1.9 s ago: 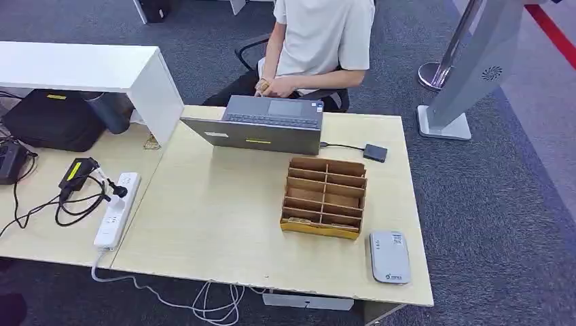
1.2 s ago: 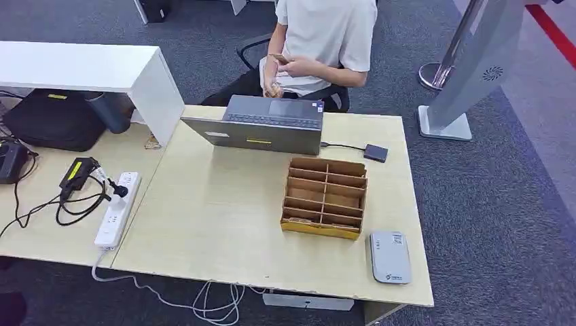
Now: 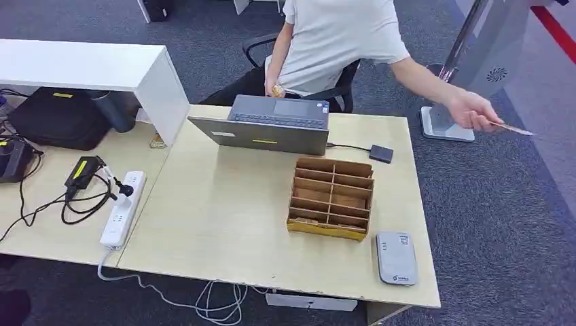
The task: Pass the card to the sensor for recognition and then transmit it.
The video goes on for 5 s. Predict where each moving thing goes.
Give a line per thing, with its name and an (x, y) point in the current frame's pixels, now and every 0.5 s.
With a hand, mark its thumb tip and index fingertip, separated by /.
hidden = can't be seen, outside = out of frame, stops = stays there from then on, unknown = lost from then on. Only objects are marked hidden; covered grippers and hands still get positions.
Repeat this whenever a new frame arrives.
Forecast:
gold card: (513, 129) (523, 130) (494, 155) (451, 165) (430, 154) (430, 144) (425, 179) (430, 272) (430, 285) (420, 259) (405, 254)
human hand on the left: (277, 88)/(276, 96) (277, 88)/(276, 96) (277, 88)/(276, 96) (278, 88)/(277, 96) (279, 88)/(277, 96) (279, 88)/(277, 96) (264, 82)/(262, 92) (264, 85)/(261, 93) stops
human hand on the right: (501, 122)/(493, 129) (511, 124)/(502, 130) (487, 149)/(476, 154) (449, 159)/(437, 165) (427, 149)/(418, 156) (419, 138)/(417, 149) (267, 65)/(265, 77) (265, 83)/(258, 91) (258, 80)/(265, 93) stops
robot hand: outside outside (471, 178)/(484, 117) (447, 171)/(460, 114) (426, 159)/(435, 118) (430, 149)/(432, 136) (424, 182)/(437, 171) (424, 275)/(424, 265) (423, 285)/(424, 276) (416, 261)/(417, 252) (400, 256)/(400, 247)

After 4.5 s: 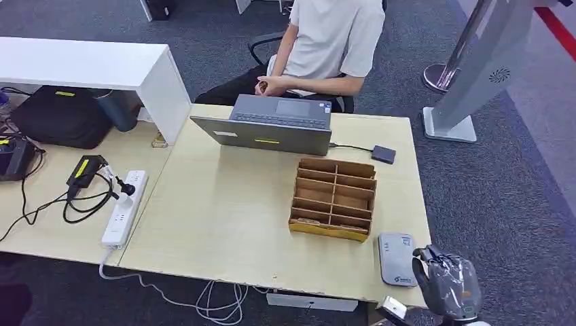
gold card: (420, 259) (405, 254) (396, 272) (423, 225) (446, 135) (367, 116) (287, 96) hidden hidden hidden hidden
human hand on the right: (259, 78)/(264, 93) (258, 80)/(265, 93) (258, 84)/(266, 94) (260, 86)/(258, 94) (325, 51)/(309, 59) (297, 66)/(287, 73) (269, 81)/(264, 87) (259, 88)/(257, 93) (260, 88)/(259, 93) (261, 89)/(261, 94) (261, 84)/(262, 93)
robot hand: (416, 261)/(417, 252) (400, 256)/(400, 247) (393, 274)/(394, 264) (421, 230)/(422, 222) (445, 140)/(459, 128) (424, 141)/(435, 105) (403, 142)/(412, 82) (388, 174)/(397, 110) (377, 226)/(388, 172) (366, 279)/(379, 235) (358, 291)/(370, 249)

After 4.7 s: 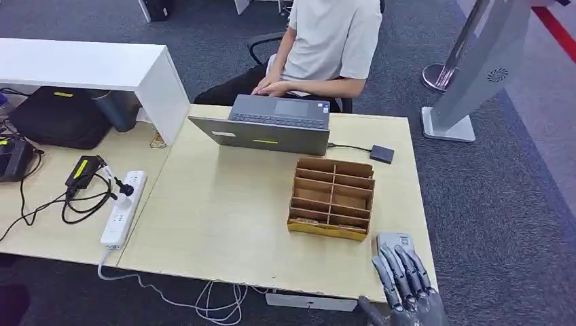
human hand on the right: (262, 89)/(262, 94) (261, 81)/(263, 93) (260, 73)/(264, 92) (259, 75)/(264, 92) (257, 77)/(264, 93) (256, 81)/(264, 93) (255, 84)/(264, 93) stops
robot hand: (362, 300)/(375, 259) (355, 285)/(367, 241) (349, 270)/(358, 223) (343, 261)/(353, 214) (343, 253)/(354, 205) (342, 254)/(352, 206) (340, 256)/(350, 207) (340, 250)/(350, 202) (340, 241)/(349, 193) (341, 243)/(350, 194) (344, 248)/(353, 199)

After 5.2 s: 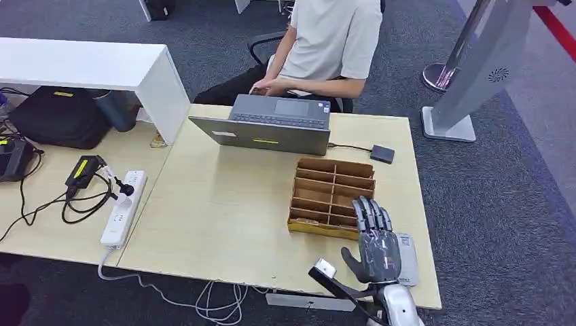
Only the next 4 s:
gold card: (351, 229) (351, 229) (353, 234) (356, 233) (361, 229) (372, 200) (374, 169) (385, 135) (393, 107)
human hand on the left: (256, 87)/(253, 94) (256, 87)/(253, 94) (256, 87)/(253, 94) (268, 92)/(262, 97) (276, 95)/(270, 99) stops
human hand on the right: (255, 86)/(265, 94) (255, 86)/(265, 94) (255, 86)/(265, 94) (307, 71)/(303, 81) (360, 60)/(346, 69) (409, 176)/(409, 187) (369, 152)/(380, 158) (374, 131)/(387, 135) (379, 114)/(392, 117)
robot hand: (345, 249)/(354, 201) (350, 251)/(360, 204) (357, 238)/(363, 226) (360, 237)/(364, 226) (367, 231)/(371, 221) (383, 196)/(385, 186) (388, 165)/(390, 154) (399, 145)/(409, 116) (408, 129)/(425, 86)

